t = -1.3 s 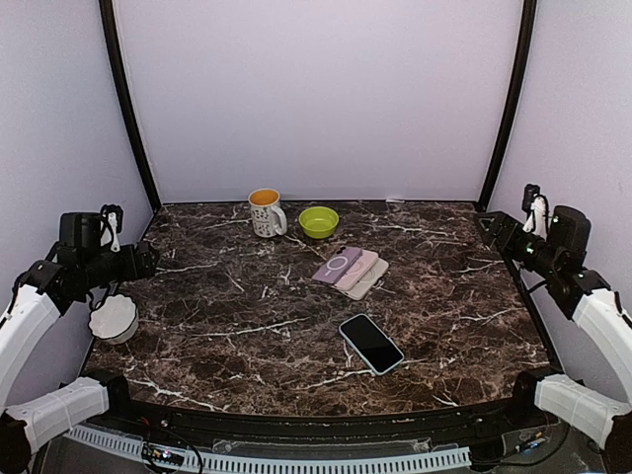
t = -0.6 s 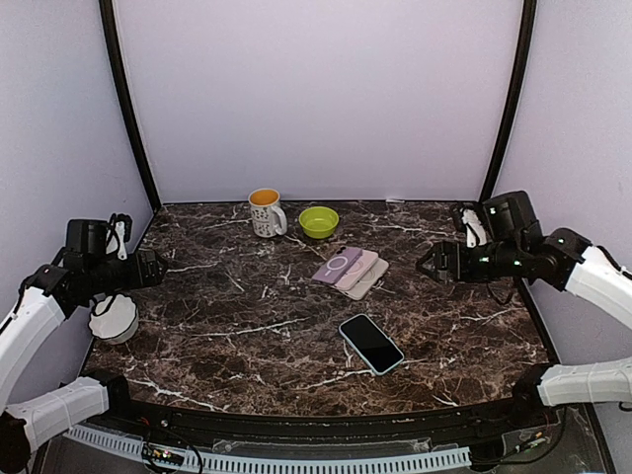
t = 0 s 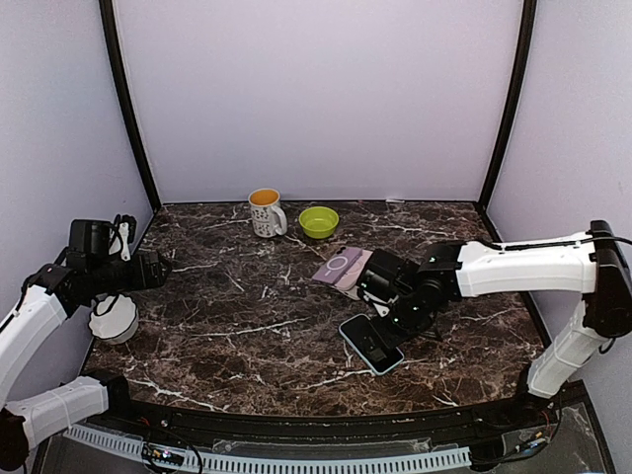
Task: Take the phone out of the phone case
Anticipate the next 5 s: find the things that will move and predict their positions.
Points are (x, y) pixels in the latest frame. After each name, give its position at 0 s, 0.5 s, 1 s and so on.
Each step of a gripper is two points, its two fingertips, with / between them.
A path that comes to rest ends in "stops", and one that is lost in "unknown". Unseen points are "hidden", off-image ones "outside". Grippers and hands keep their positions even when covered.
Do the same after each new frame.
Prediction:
black-screened smartphone: (371, 344) (371, 344) (371, 344) (371, 344) (350, 310) (321, 282) (297, 270) (292, 276) (289, 274) (291, 248) (300, 201)
light blue phone case: (371, 344) (371, 344) (371, 344) (371, 344) (350, 310) (321, 282) (297, 270) (292, 276) (289, 274) (291, 248) (300, 201)
robot's left gripper: (139, 272)/(171, 267) (140, 272)/(172, 268) (140, 272)/(172, 268) (148, 270)/(179, 267) (195, 273)/(210, 266) (232, 267)/(240, 255) (256, 270)/(265, 262) (262, 268)/(269, 265) (266, 262)/(268, 260) (260, 233)/(261, 233) (260, 187)/(259, 186)
robot's right gripper: (366, 353)/(402, 331) (361, 364)/(395, 341) (364, 363)/(395, 342) (367, 361)/(392, 343) (351, 334)/(376, 313) (317, 307)/(344, 284) (293, 301)/(322, 278) (289, 308)/(317, 283) (285, 306)/(323, 276) (331, 242)/(370, 233) (351, 227)/(374, 230)

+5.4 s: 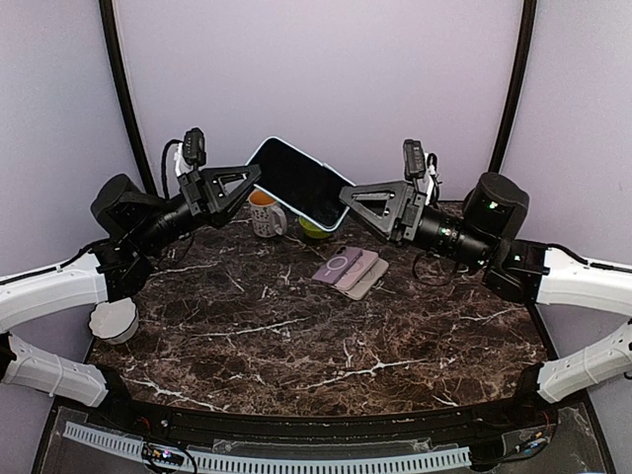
black-screened smartphone: (301, 184) (296, 181) (300, 191) (310, 211) (320, 231) (338, 255) (321, 302) (316, 317) (310, 332) (308, 339) (305, 346)
light blue phone case: (301, 184) (296, 181) (300, 191) (310, 211) (320, 231) (338, 254) (321, 300) (316, 315) (310, 330) (308, 337) (305, 344)
robot's left gripper: (260, 171)/(258, 169) (256, 170)/(254, 167) (251, 175)/(249, 172) (241, 188)/(237, 183) (205, 215)/(209, 219) (206, 226)/(219, 245) (239, 267)/(241, 293) (233, 295)/(222, 332) (256, 319)/(243, 351) (265, 335)/(254, 361) (268, 345)/(260, 362)
robot's right gripper: (342, 194)/(347, 206) (322, 184)/(324, 193) (315, 190)/(317, 196) (308, 202)/(308, 204) (333, 230)/(335, 230) (354, 262)/(357, 260) (346, 305)/(346, 299) (343, 320)/(342, 314) (340, 331)/(339, 324) (336, 335)/(335, 328) (334, 343)/(333, 336)

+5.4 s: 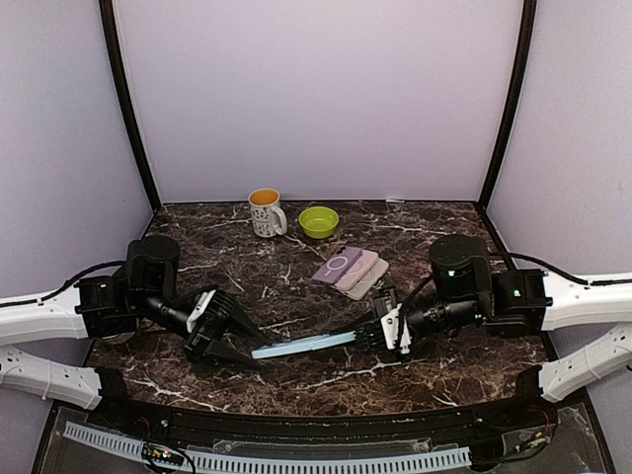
black-screened smartphone: (304, 347) (304, 347) (304, 348) (306, 353) (309, 359) (310, 365) (311, 370) (311, 362) (312, 317) (313, 273) (300, 257)
light blue phone case: (304, 345) (304, 345) (304, 346) (306, 351) (309, 357) (310, 362) (311, 367) (311, 359) (312, 315) (313, 271) (300, 256)
robot's left gripper: (271, 344)/(260, 367) (267, 344)/(258, 367) (265, 346)/(258, 365) (265, 350)/(260, 364) (268, 363)/(263, 374) (271, 368)/(265, 378) (274, 377)/(266, 388) (275, 344)/(255, 382) (250, 281)/(253, 332) (238, 259)/(247, 298) (242, 264)/(233, 296)
robot's right gripper: (334, 343)/(332, 336) (334, 342)/(333, 336) (334, 343)/(332, 336) (335, 346)/(333, 339) (337, 356)/(335, 350) (339, 358)/(337, 352) (339, 370)/(336, 364) (344, 371)/(342, 365) (338, 310)/(340, 304) (335, 283)/(338, 278) (333, 253)/(333, 248)

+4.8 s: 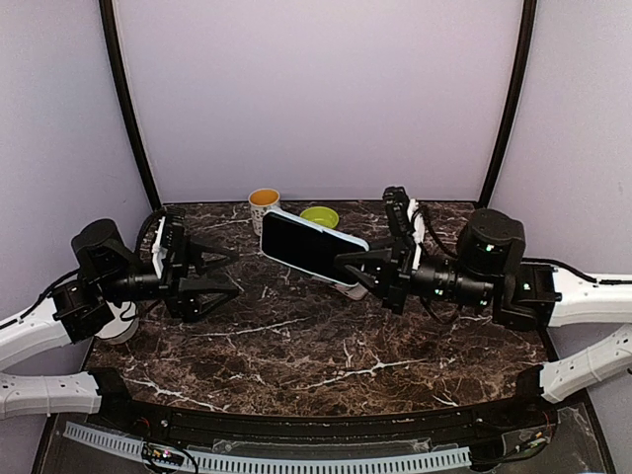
black-screened smartphone: (313, 248) (287, 267) (277, 276) (276, 273) (270, 280) (267, 292) (268, 294) (269, 286) (268, 272) (267, 280) (277, 279)
light blue phone case: (313, 247) (287, 266) (277, 275) (276, 272) (270, 279) (267, 291) (268, 293) (269, 285) (268, 271) (268, 273) (277, 274)
robot's left gripper: (237, 256)/(237, 290) (238, 269)/(229, 293) (232, 281)/(222, 302) (230, 286)/(220, 304) (225, 292)/(217, 305) (225, 313)/(215, 325) (227, 317)/(217, 327) (225, 305)/(216, 313) (222, 290)/(215, 298) (224, 275)/(220, 281) (229, 246)/(213, 281)
robot's right gripper: (336, 259)/(338, 255) (318, 274)/(317, 269) (312, 279)/(311, 275) (312, 276)/(311, 272) (308, 280)/(306, 276) (303, 291)/(300, 287) (305, 294)/(302, 291) (303, 286)/(301, 283) (301, 276)/(299, 272) (300, 278)/(298, 274) (309, 287)/(306, 283)

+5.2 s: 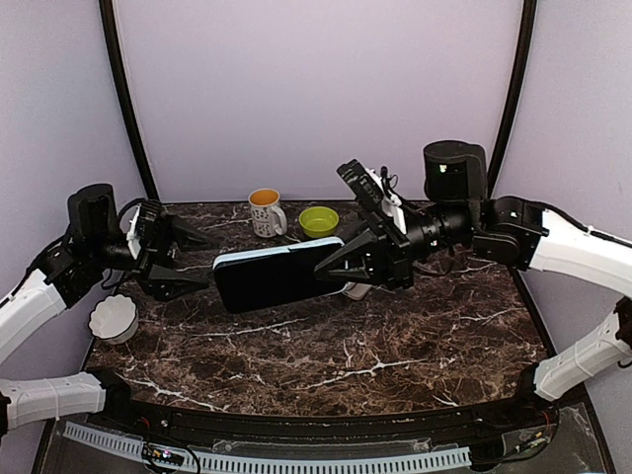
black-screened smartphone: (281, 277) (313, 252) (349, 245) (338, 257) (312, 275) (301, 276) (295, 277) (292, 279) (290, 278) (290, 274) (290, 268)
light blue phone case: (281, 274) (314, 249) (350, 242) (338, 254) (312, 272) (301, 274) (295, 275) (292, 276) (291, 275) (291, 271) (290, 266)
robot's left gripper: (218, 244)/(207, 282) (206, 243)/(205, 277) (213, 248)/(213, 271) (214, 236)/(224, 228) (241, 261)/(249, 249) (252, 271)/(259, 259) (258, 274)/(266, 262) (260, 275)/(270, 264) (264, 274)/(274, 265) (266, 266)/(273, 258) (270, 258)/(275, 250)
robot's right gripper: (316, 272)/(314, 268) (337, 259)/(338, 254) (365, 256)/(369, 252) (368, 256)/(372, 252) (335, 289)/(337, 283) (324, 289)/(326, 284) (321, 291)/(323, 285) (312, 301)/(313, 295) (311, 295)/(313, 289) (312, 289)/(314, 284) (303, 283)/(305, 278)

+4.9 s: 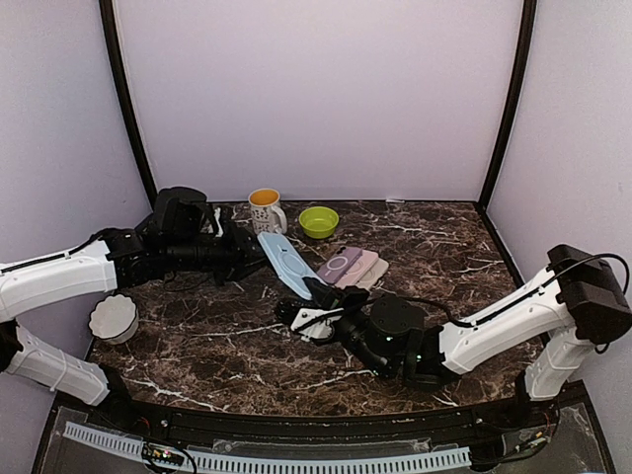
black-screened smartphone: (290, 269) (289, 264) (290, 263) (290, 261) (289, 256) (285, 262) (280, 273) (277, 282) (279, 290) stops
light blue phone case: (290, 267) (290, 262) (291, 262) (291, 260) (290, 256) (285, 264) (281, 278) (278, 289) (280, 297) stops
robot's left gripper: (269, 260)/(275, 252) (272, 253)/(274, 247) (276, 257)/(278, 252) (271, 247)/(272, 244) (271, 231)/(273, 229) (274, 237)/(276, 238) (274, 253)/(275, 255) (273, 261)/(274, 264) (278, 269)/(279, 272) stops
robot's right gripper: (303, 284)/(306, 279) (301, 280)/(303, 275) (295, 296)/(305, 275) (294, 314)/(328, 263) (284, 321)/(318, 263) (320, 330)/(338, 260) (317, 324)/(319, 256) (298, 297)/(295, 244) (288, 293)/(286, 257) (287, 289)/(286, 273) (287, 287)/(286, 282)

